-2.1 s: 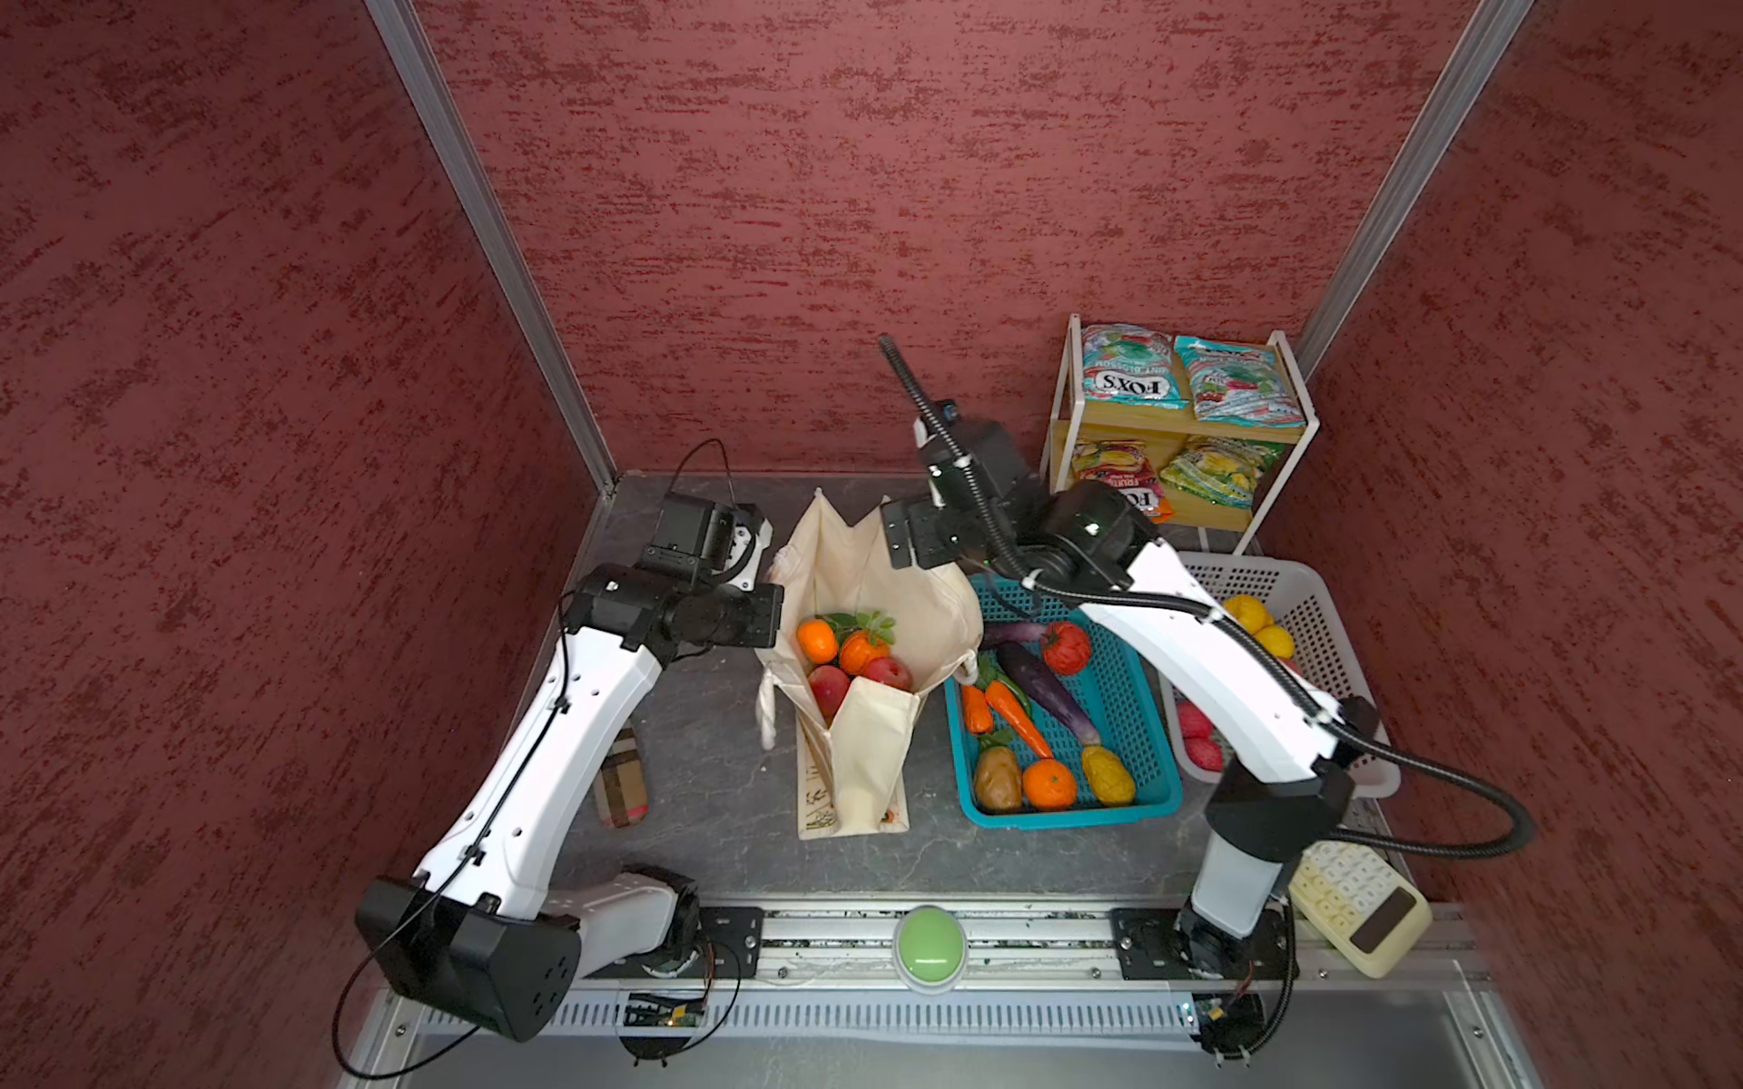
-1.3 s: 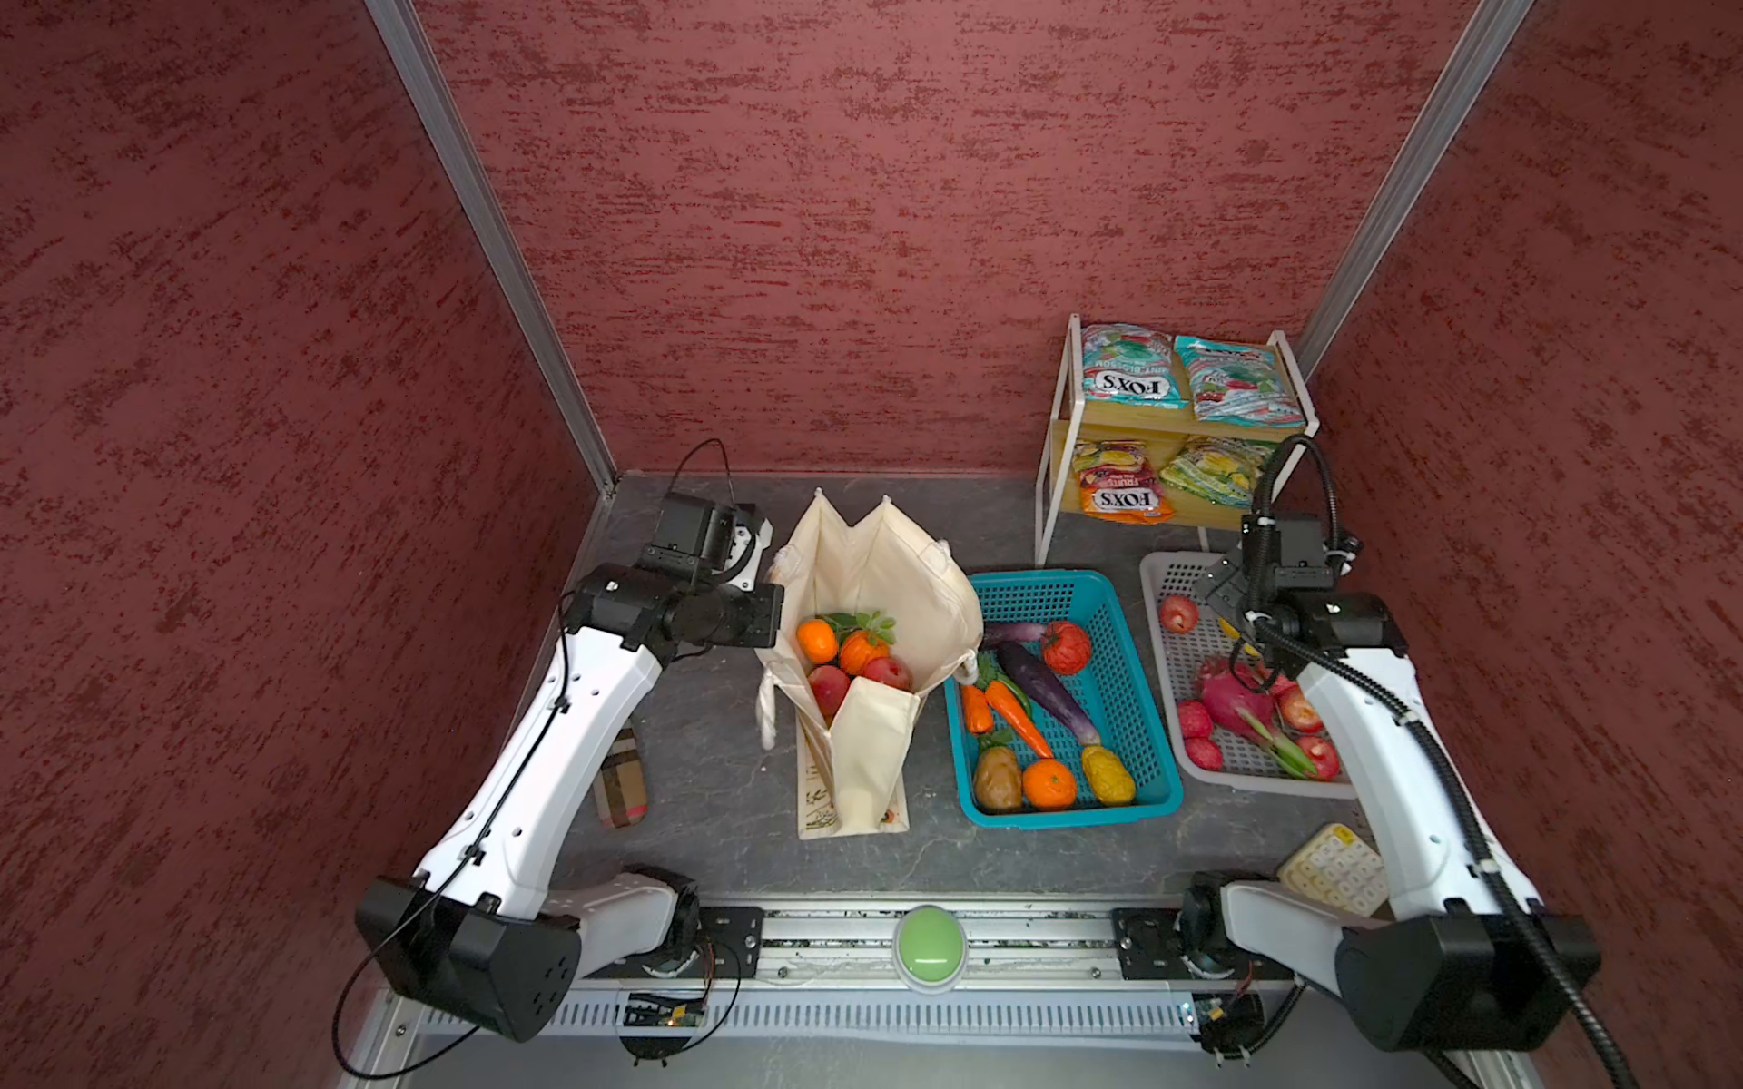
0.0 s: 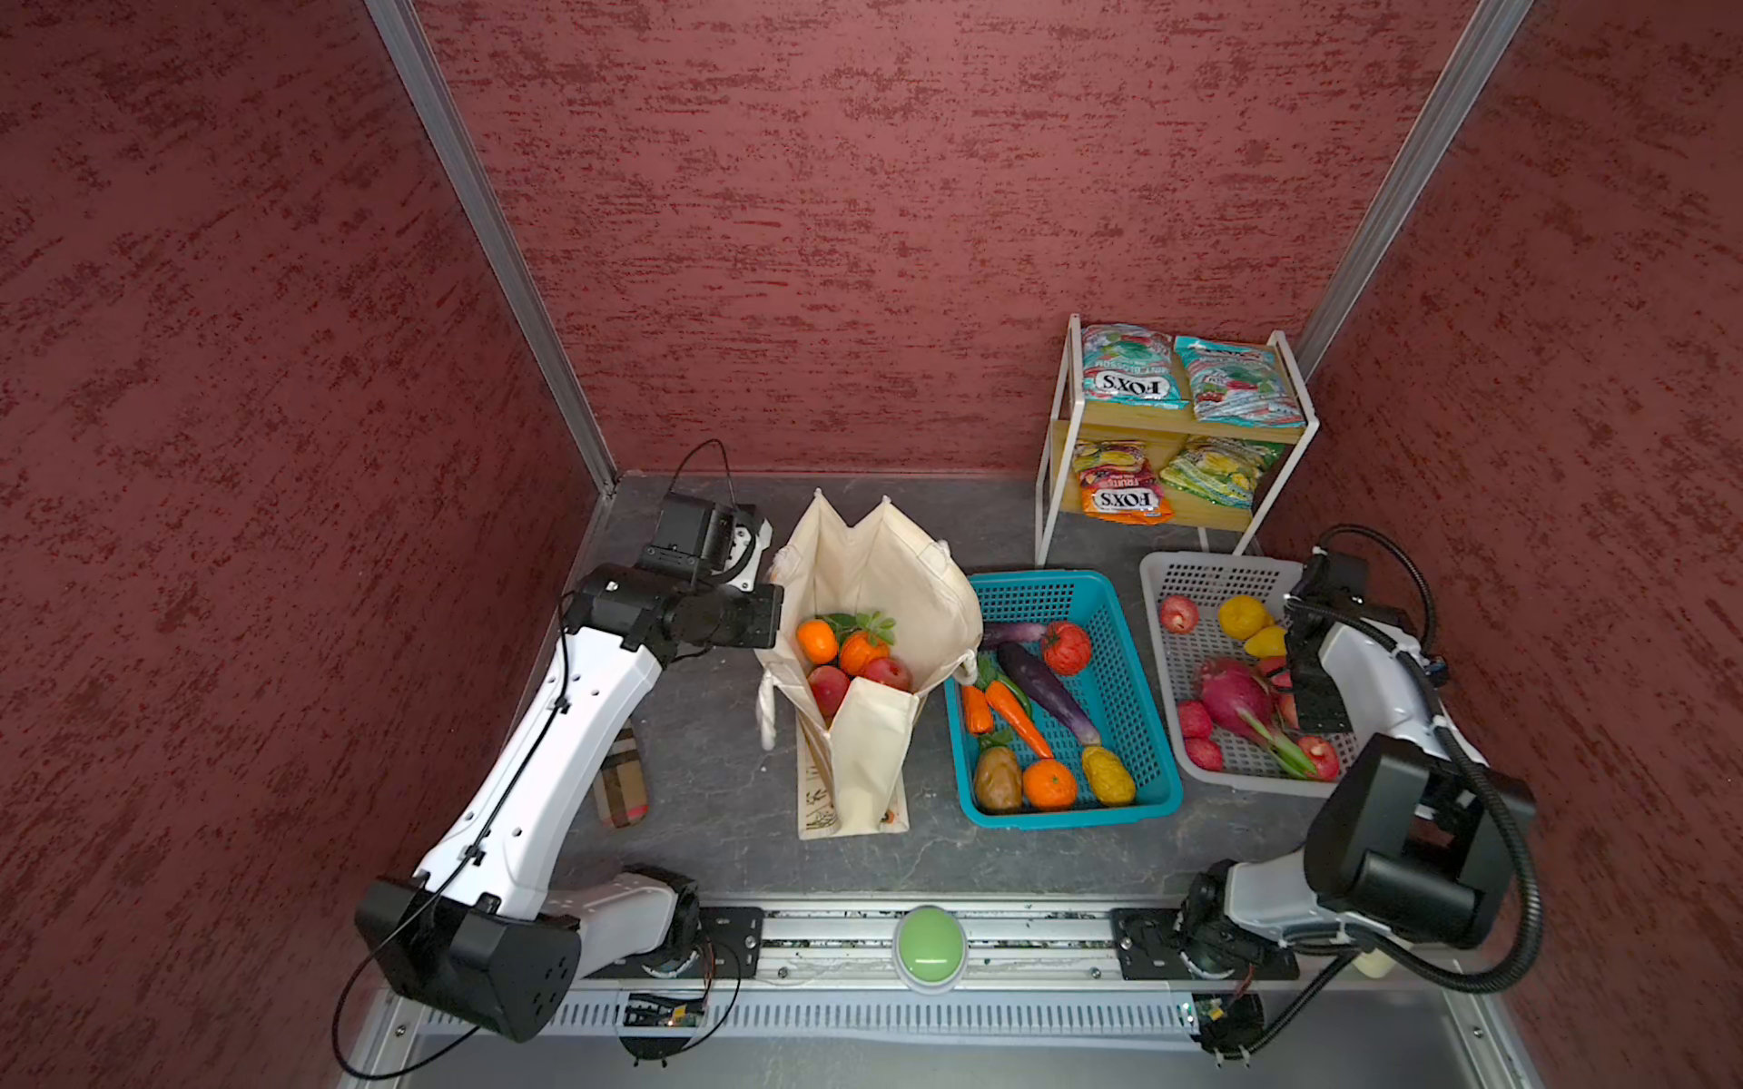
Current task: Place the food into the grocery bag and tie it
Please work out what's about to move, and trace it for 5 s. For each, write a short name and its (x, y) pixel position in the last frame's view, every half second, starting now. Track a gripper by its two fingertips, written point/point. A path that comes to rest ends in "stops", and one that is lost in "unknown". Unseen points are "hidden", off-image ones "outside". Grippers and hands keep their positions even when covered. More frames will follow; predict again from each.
red apple: (1299, 708) hidden hidden hidden hidden hidden hidden hidden (839, 564) hidden hidden
robot's right gripper: (1318, 669)/(1329, 727) (1308, 675)/(1324, 735) (1299, 675)/(1314, 728) (1294, 693)/(1305, 731) (1312, 668)/(1322, 709) (1256, 583)/(1275, 623) (1057, 513)/(1091, 537) (866, 518)/(904, 521) (825, 571)/(862, 567) (825, 601)/(861, 596) (820, 615)/(856, 609)

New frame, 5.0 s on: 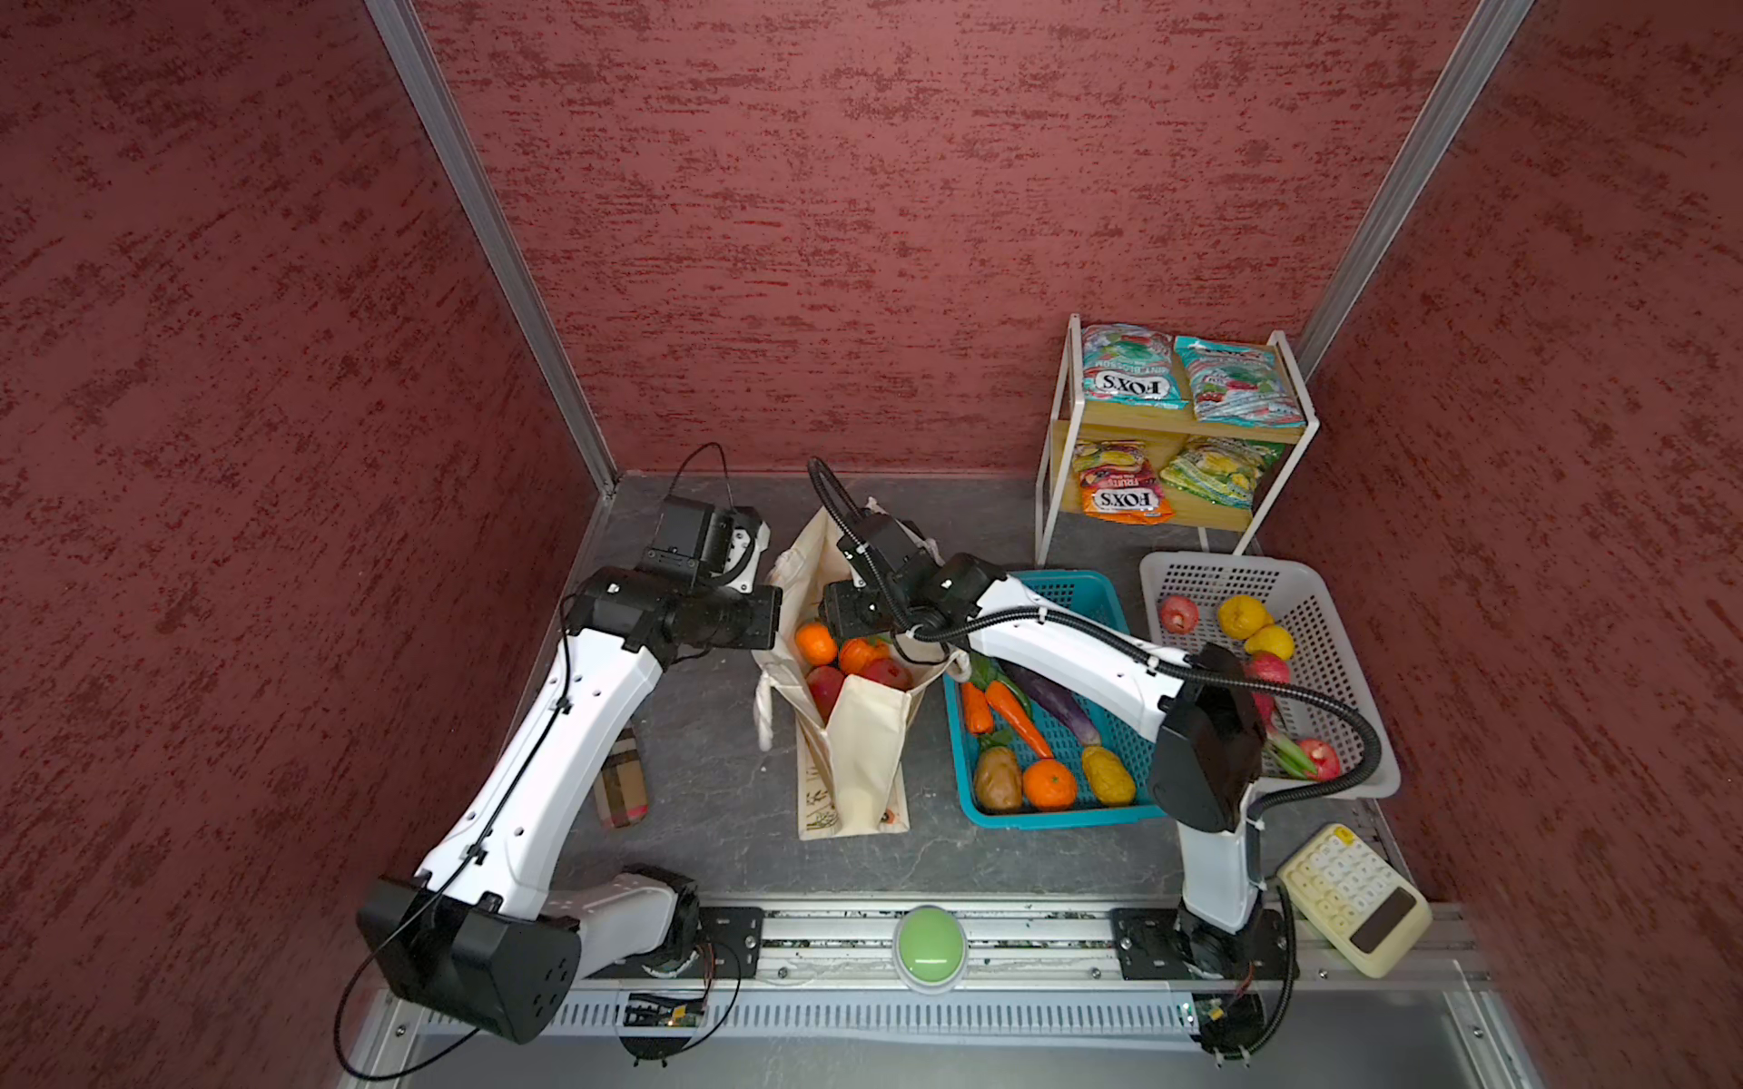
robot's right gripper: (820, 615)/(856, 609) (816, 618)/(865, 608) (830, 559)/(901, 544) (992, 469)/(1081, 468) (1223, 529)/(1281, 573) (1265, 612)/(1309, 655) (1268, 635)/(1305, 673) (1260, 654)/(1293, 690) stops

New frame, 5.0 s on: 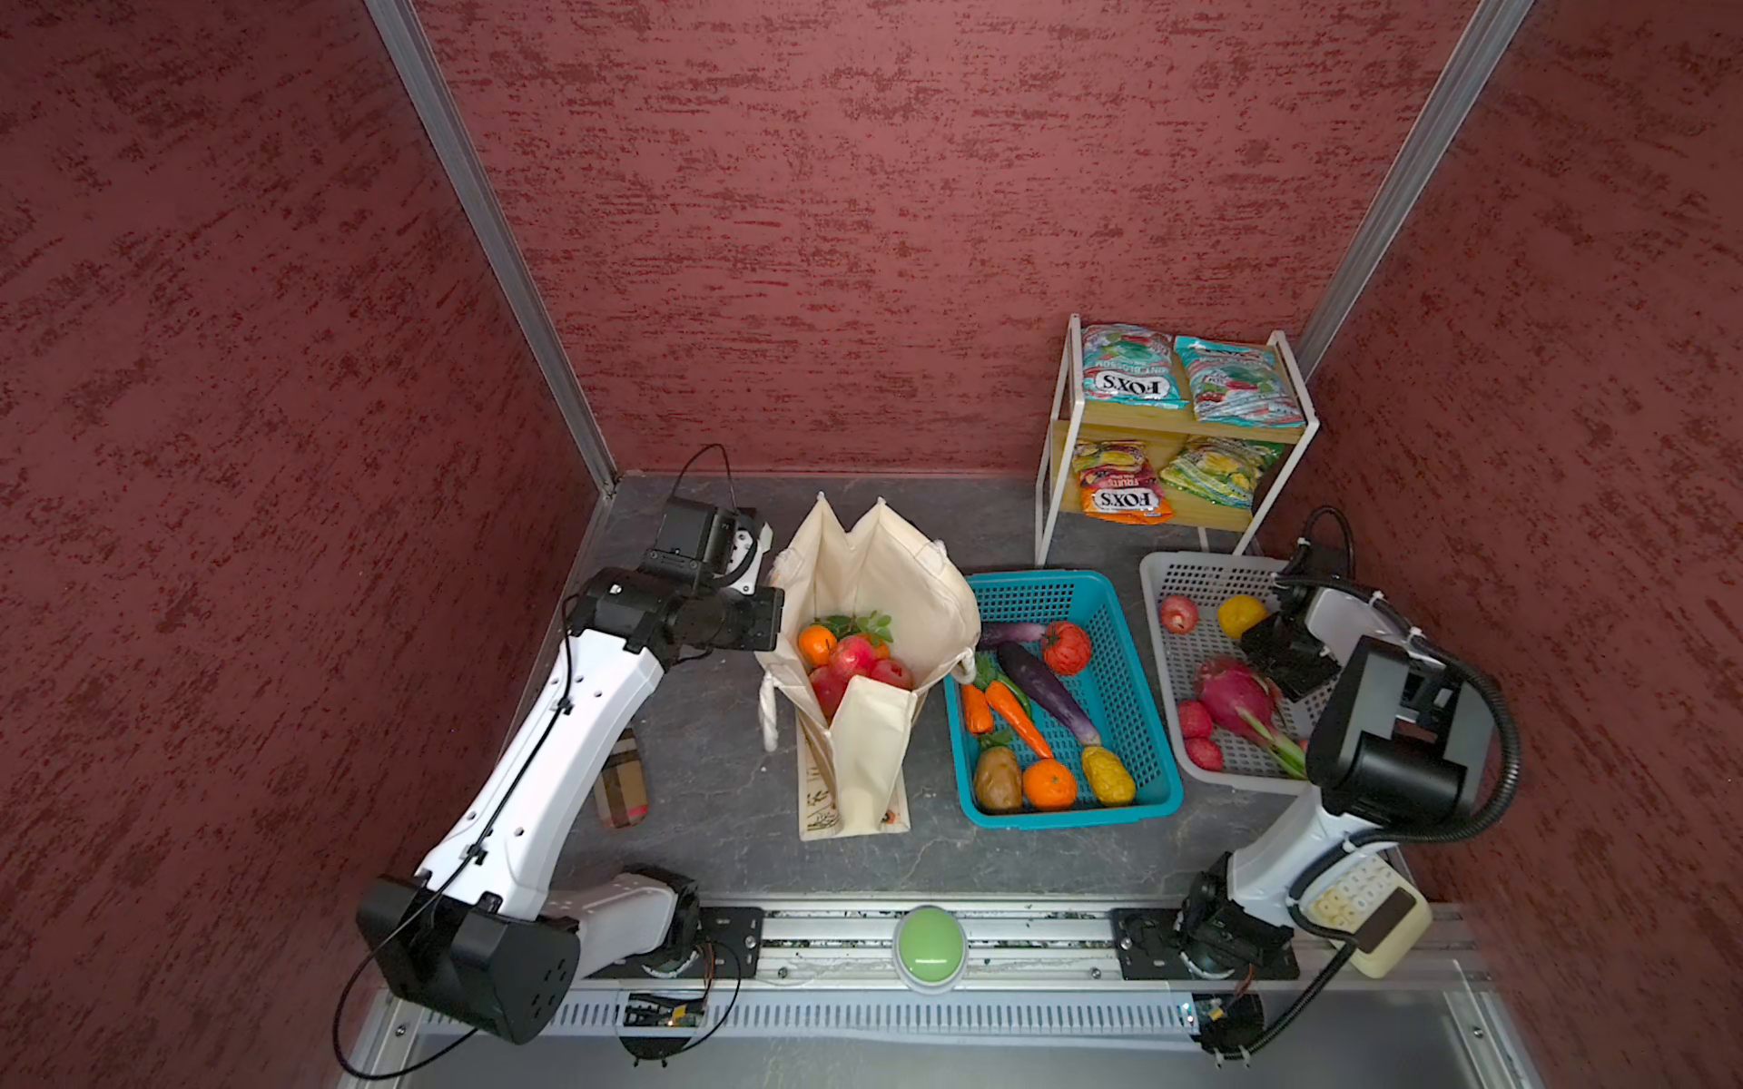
red apple: (1266, 670) (1273, 636) (1221, 582) (1064, 539) (884, 541) hidden hidden hidden (825, 604) stops
robot's right gripper: (1260, 663)/(1287, 691) (1276, 618)/(1301, 652) (1225, 555)/(1252, 587) (1077, 514)/(1106, 539) (861, 523)/(897, 533) (800, 606)/(837, 604) (807, 620)/(844, 616) (798, 619)/(865, 609) (860, 514)/(939, 499) (1115, 483)/(1182, 506) (1189, 497)/(1231, 537)

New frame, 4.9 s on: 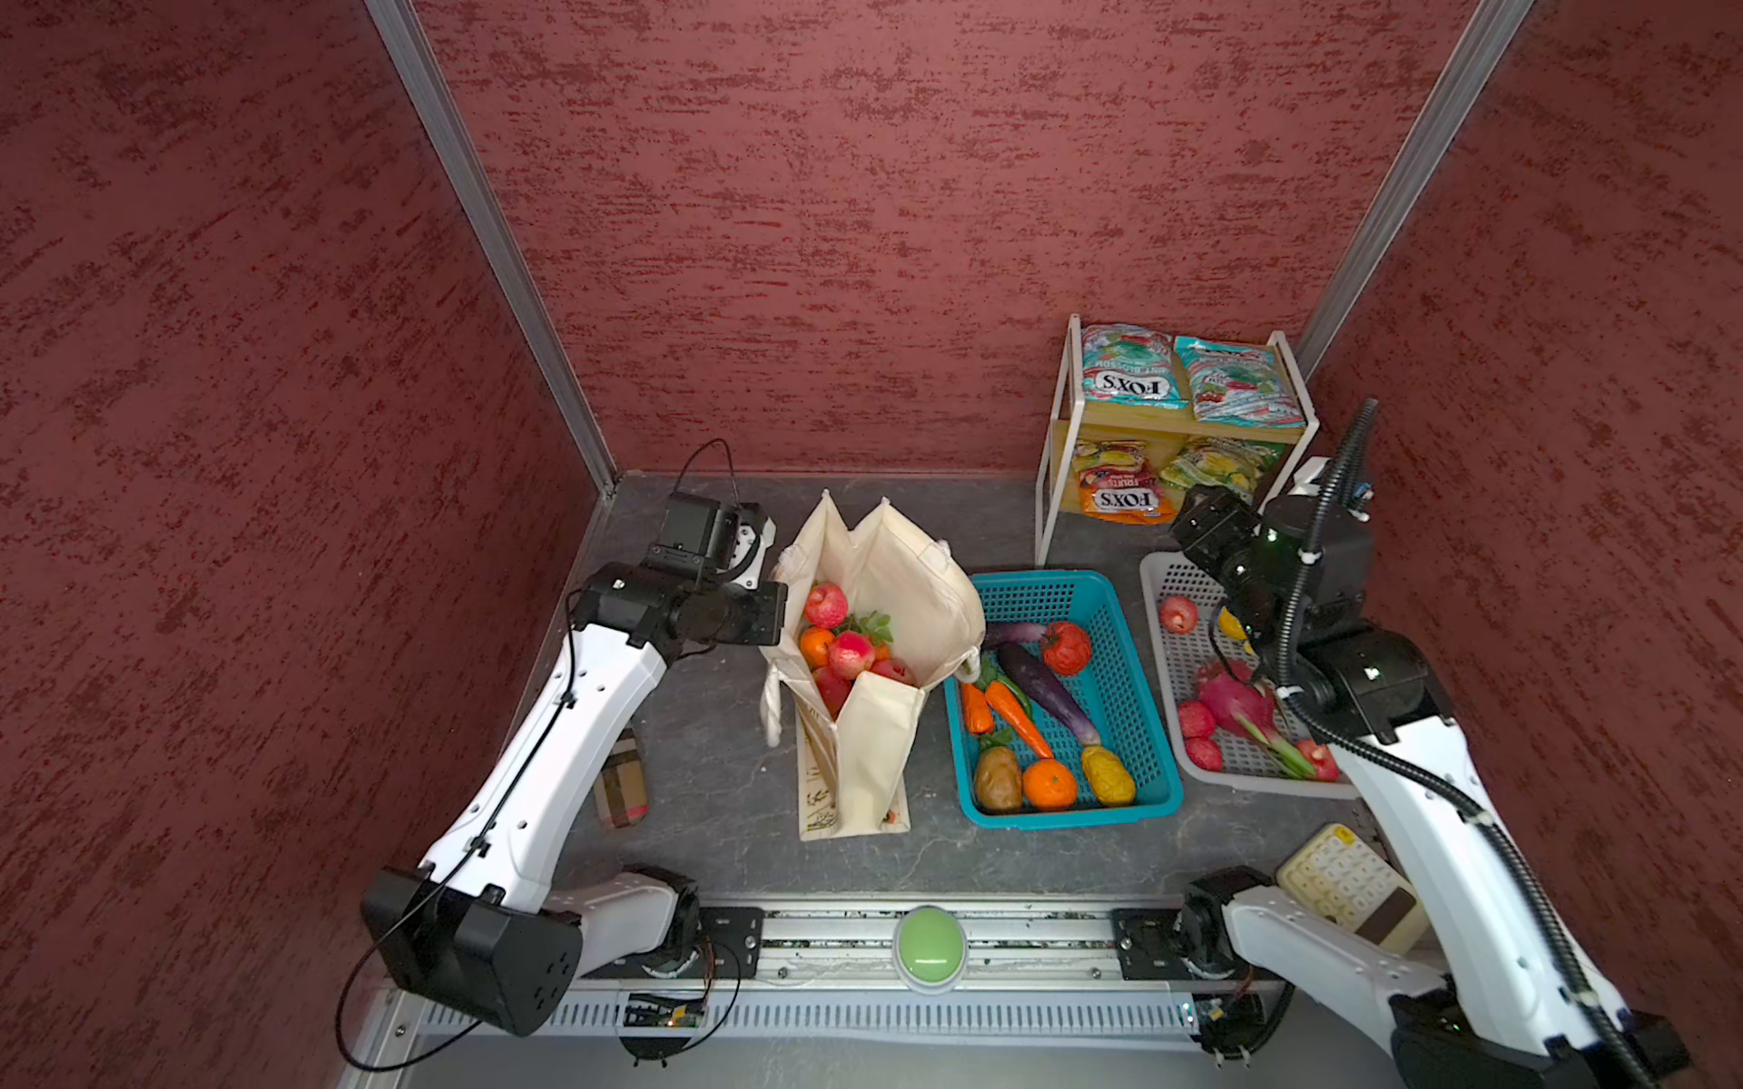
orange Fox's candy packet: (1119, 485) (1119, 485) (1119, 485) (1119, 485) (1119, 485) (1119, 478) (1130, 482) (1160, 544) (1092, 569) (994, 550) (906, 542)
robot's right gripper: (1190, 490)/(1237, 529) (1164, 545)/(1180, 586) (1149, 520)/(1147, 556) (1137, 498)/(1132, 523) (1132, 497)/(1127, 517) (1132, 502)/(1131, 505) (1144, 498)/(1144, 498) (1164, 515)/(1164, 515) (1086, 549)/(1086, 550) (968, 514)/(969, 515) (866, 556)/(866, 556)

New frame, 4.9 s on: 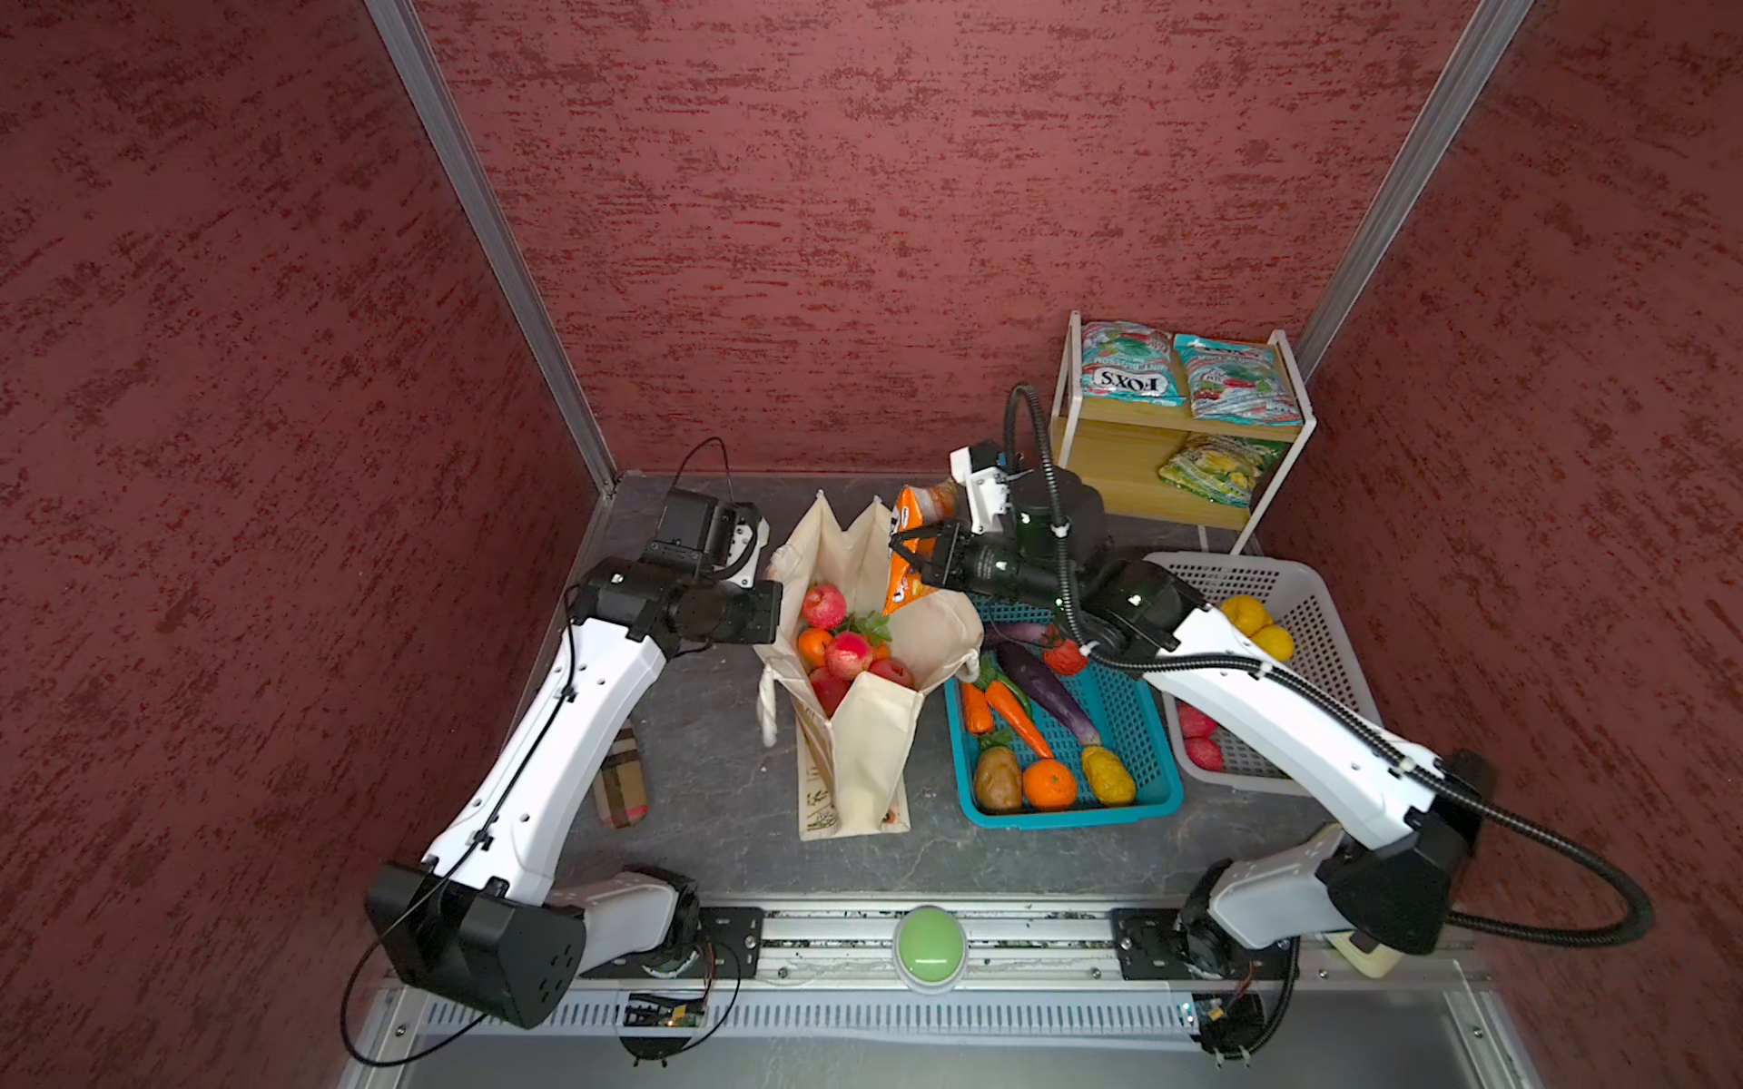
orange Fox's candy packet: (918, 542) (858, 544) (858, 534) (844, 547) (850, 613) (852, 625) (863, 629) (863, 629) (863, 629) (860, 621) (856, 612)
robot's right gripper: (887, 546)/(888, 547) (826, 555)/(827, 555) (831, 540)/(831, 540) (834, 542)/(834, 542) (839, 598)/(840, 598) (824, 617)/(835, 614) (831, 535)/(870, 524) (949, 565)/(999, 558) (949, 577)/(1000, 575) (940, 609)/(986, 608) (941, 603)/(943, 603)

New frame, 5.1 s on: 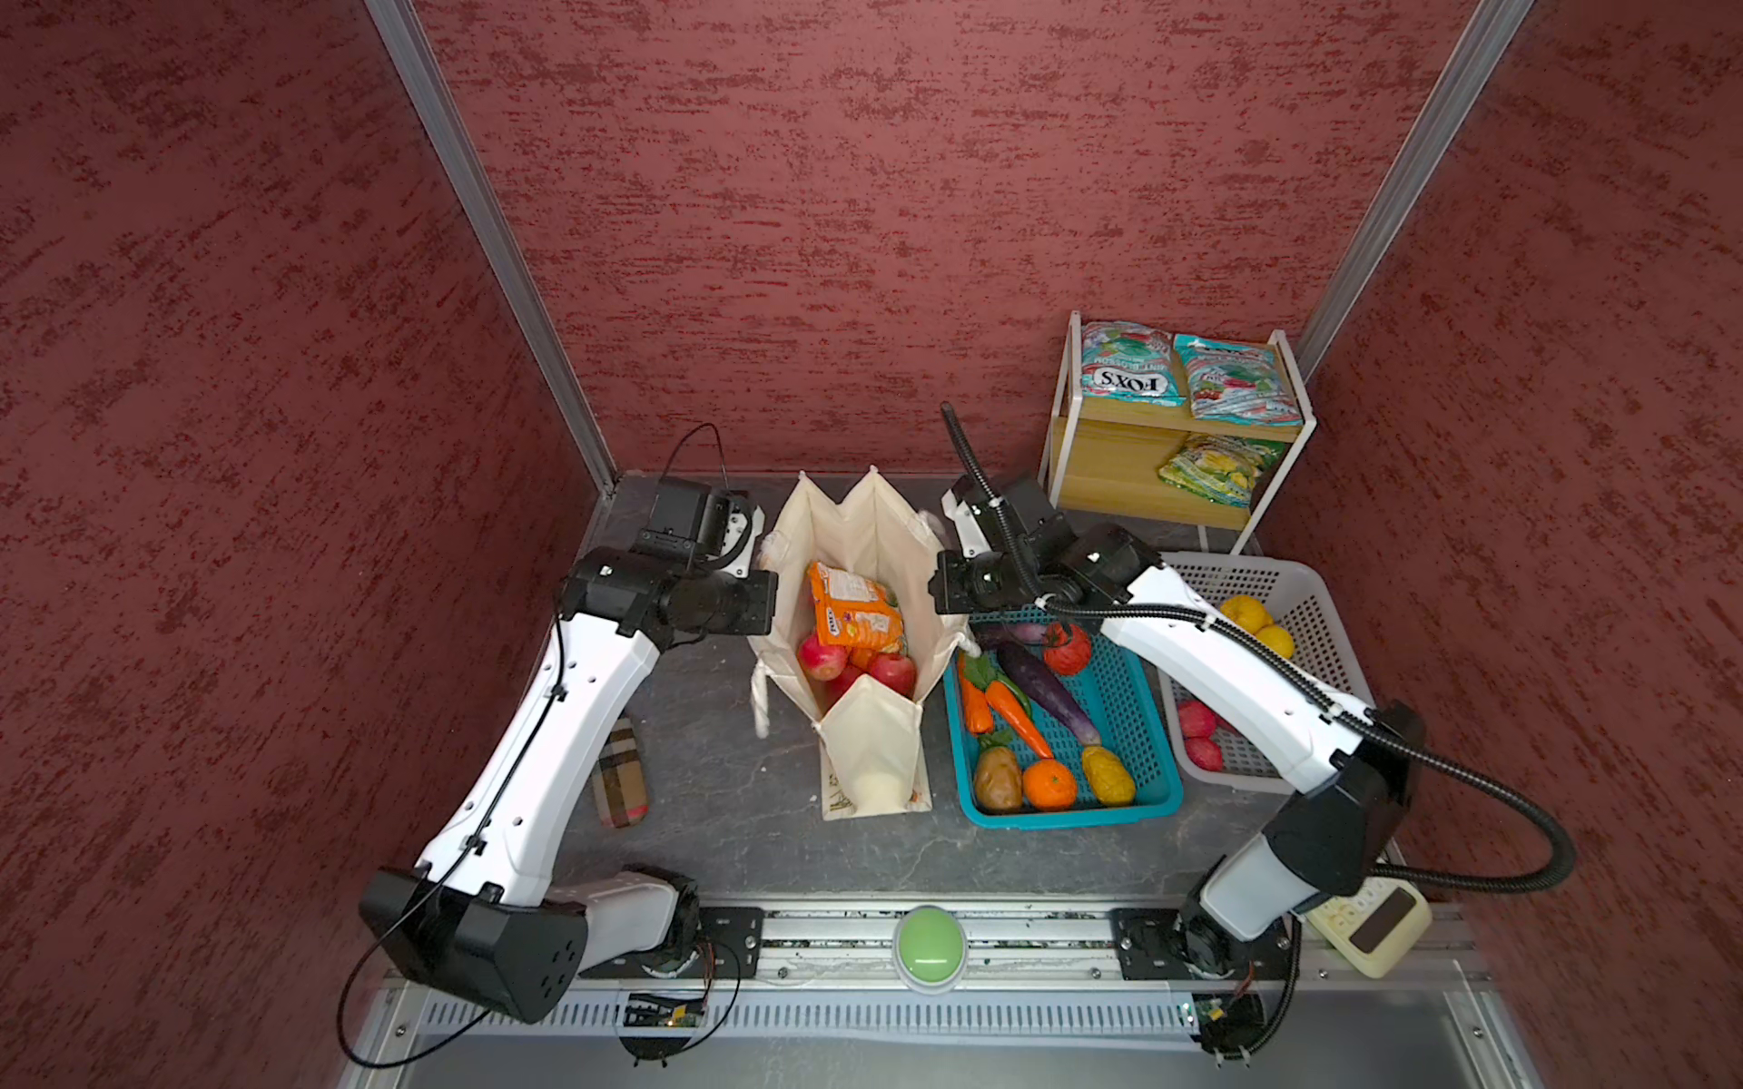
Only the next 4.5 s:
robot's left gripper: (764, 606)/(766, 606) (768, 575)/(770, 575) (794, 565)/(800, 565) (723, 554)/(790, 554) (651, 639)/(690, 602) (714, 656)/(732, 622) (750, 663)/(768, 637) (755, 657)/(766, 644) (753, 651)/(756, 648) (727, 644)/(730, 641)
robot's right gripper: (928, 588)/(930, 588) (898, 571)/(899, 571) (905, 573)/(906, 573) (907, 572)/(909, 572) (913, 570)/(914, 570) (924, 572)/(926, 572) (927, 572)/(928, 572) (927, 572)/(928, 572) (922, 570)/(933, 569) (946, 524)/(984, 528)

